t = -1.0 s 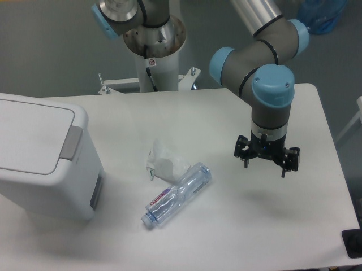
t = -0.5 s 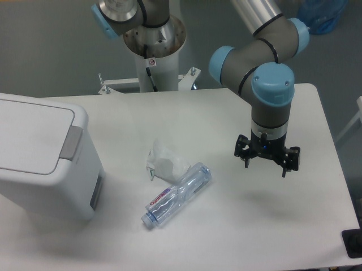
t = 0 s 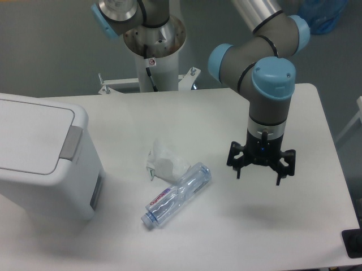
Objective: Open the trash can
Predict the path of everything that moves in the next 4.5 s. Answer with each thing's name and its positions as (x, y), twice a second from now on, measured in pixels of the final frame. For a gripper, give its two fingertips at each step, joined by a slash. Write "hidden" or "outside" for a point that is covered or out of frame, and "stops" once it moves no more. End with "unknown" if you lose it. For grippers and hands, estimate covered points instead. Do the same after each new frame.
gripper: (281, 182)/(245, 176) (246, 204)/(208, 199) (189, 194)/(147, 186) (131, 169)/(87, 155) (117, 163)/(75, 148) (114, 162)/(73, 148) (115, 163)/(74, 149) (115, 164)/(75, 150) (114, 162)/(73, 148) (166, 165)/(125, 157)

